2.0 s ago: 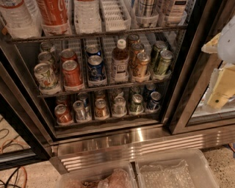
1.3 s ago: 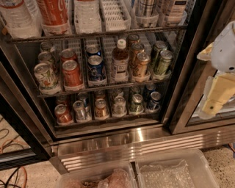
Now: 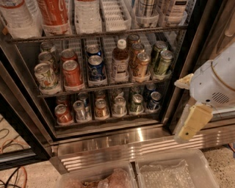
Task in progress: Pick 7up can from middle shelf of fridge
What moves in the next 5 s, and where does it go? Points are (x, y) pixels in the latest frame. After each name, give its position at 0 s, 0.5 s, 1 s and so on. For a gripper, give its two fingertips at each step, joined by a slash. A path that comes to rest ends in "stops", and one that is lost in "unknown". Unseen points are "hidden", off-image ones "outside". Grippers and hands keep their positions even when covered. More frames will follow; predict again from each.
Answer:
robot gripper with yellow fingers: (180, 141)/(175, 84) (153, 138)/(158, 85) (120, 133)/(133, 80) (117, 134)/(131, 82) (108, 137)/(125, 87) (84, 151)/(110, 102) (66, 152)/(98, 102) (65, 148)/(98, 100) (57, 139)/(94, 97) (38, 134)/(81, 95) (33, 129)/(77, 91)

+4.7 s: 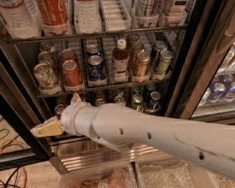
robot gripper with yellow fingers: (32, 132)/(76, 93) (33, 128)/(77, 91) (28, 126)/(73, 89) (21, 125)/(66, 89) (21, 119)/(64, 87) (23, 111)/(64, 84) (23, 104)/(61, 81) (23, 99)/(58, 80) (23, 97)/(57, 79) (26, 93)/(58, 76) (32, 89)/(61, 74)

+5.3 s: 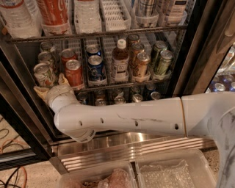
white and green 7up can: (46, 77) (46, 77) (45, 77) (44, 76) (44, 76) (40, 71) (40, 73) (42, 79) (45, 85) (50, 89) (55, 92)
white and green 7up can: (48, 65) (48, 65) (48, 65) (47, 65) (46, 64) (47, 66) (47, 69) (46, 73) (46, 76) stops
silver-green soda can: (50, 54) (50, 54) (50, 54) (50, 54) (50, 54) (50, 55) (50, 58) (49, 61) (48, 64) stops
robot gripper with yellow fingers: (35, 88)/(61, 73) (35, 87)/(62, 73) (34, 85)/(59, 73) (34, 84)/(56, 73) (35, 83)/(55, 72) (30, 78)/(52, 67) (30, 82)/(52, 69) (32, 87)/(55, 74) (35, 92)/(57, 78) (39, 96)/(62, 83) (44, 100)/(67, 87)

